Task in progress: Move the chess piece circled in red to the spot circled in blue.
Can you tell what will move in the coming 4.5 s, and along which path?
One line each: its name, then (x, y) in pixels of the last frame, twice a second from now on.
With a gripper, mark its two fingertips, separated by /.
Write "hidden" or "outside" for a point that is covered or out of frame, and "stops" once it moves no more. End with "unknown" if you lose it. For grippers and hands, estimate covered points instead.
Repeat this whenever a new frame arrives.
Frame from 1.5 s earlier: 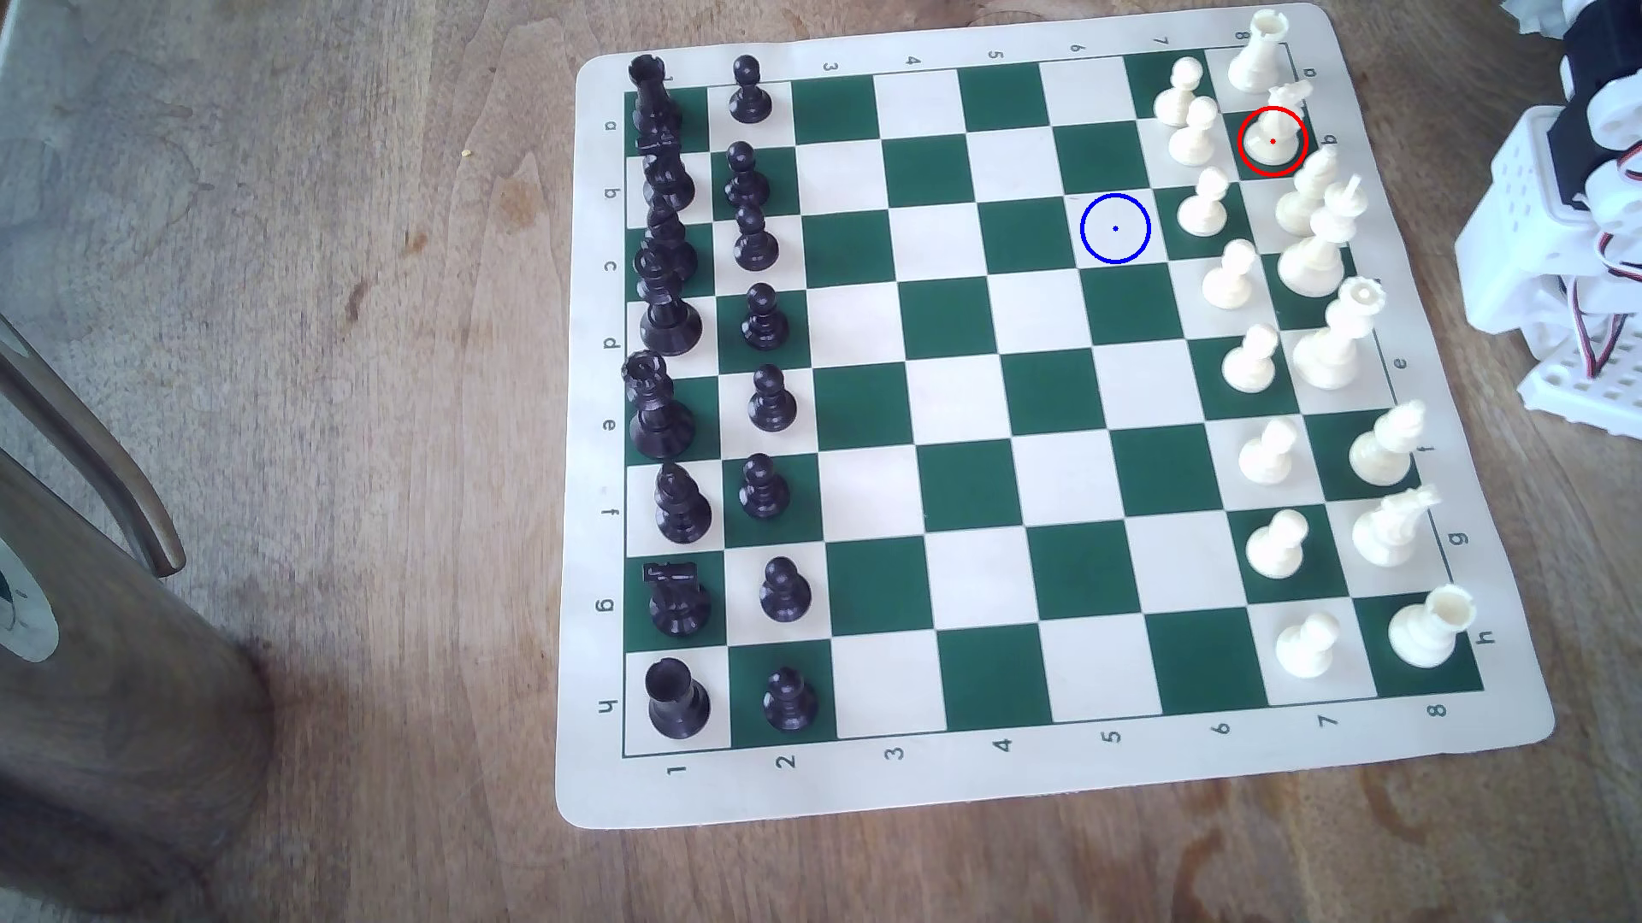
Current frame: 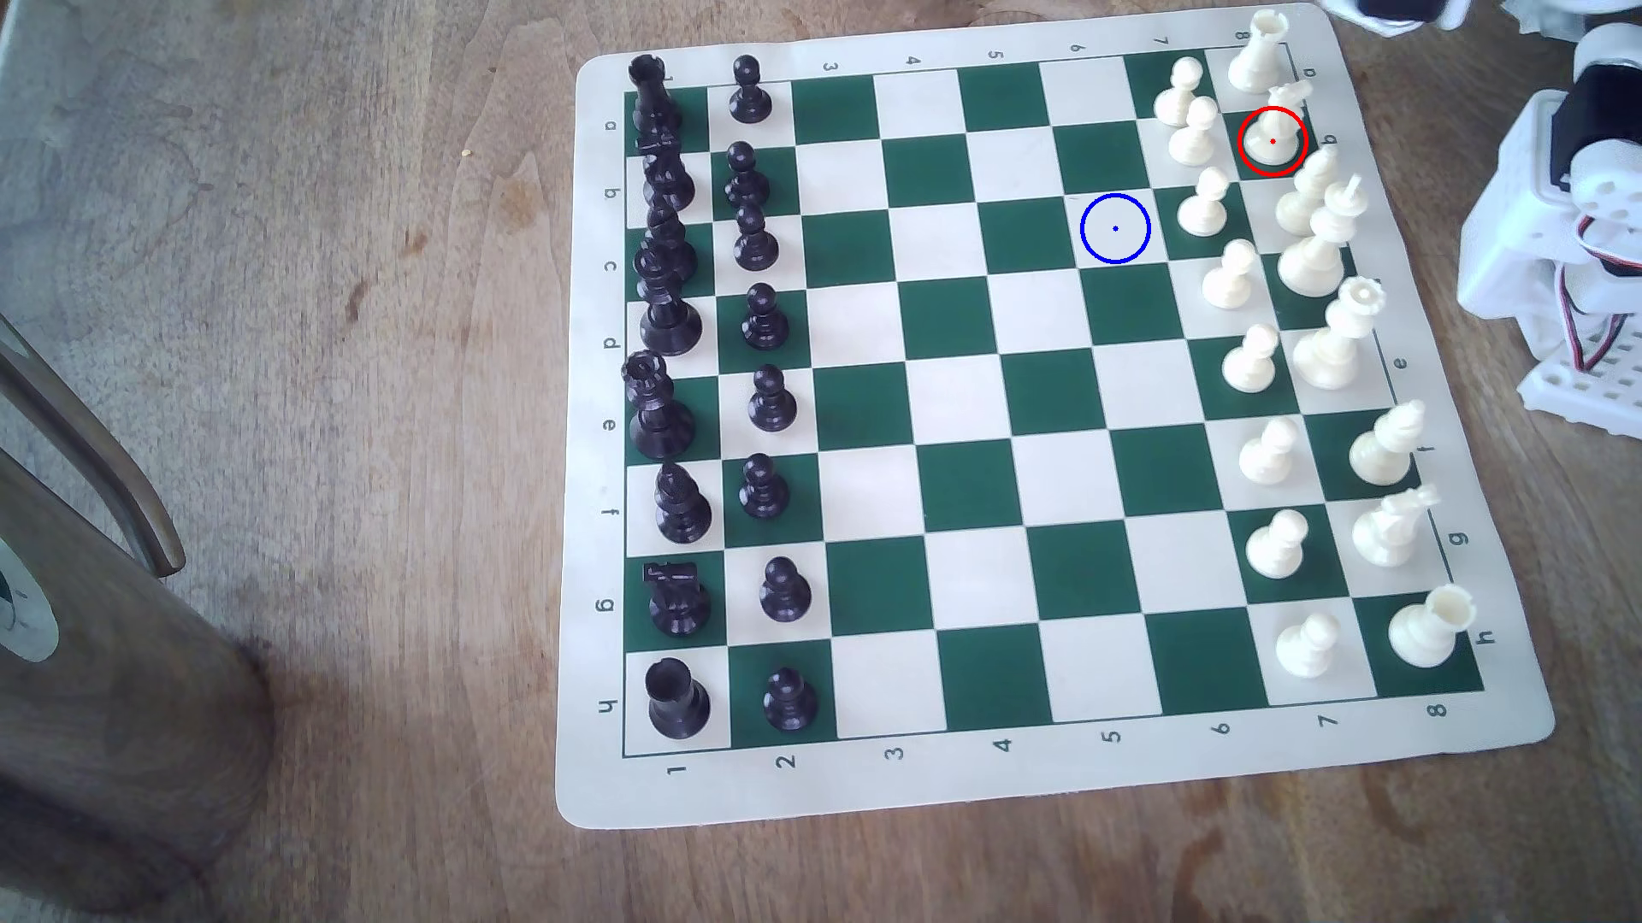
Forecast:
white knight: (1278, 126) (1278, 126) (1278, 126) (1278, 126) (1278, 126) (1267, 97) (1250, 49) (1208, 51) (1129, 177) (1119, 213)
gripper: outside (1278, 53)/(1273, 36) (1284, 39)/(1280, 12) (1319, 112)/(1311, 87) (1292, 120)/(1285, 93) (1271, 131)/(1268, 115) (1294, 112)/(1292, 106) (1247, 61)/(1245, 54) (1144, 197)/(1141, 190) (1149, 239)/(1147, 232)

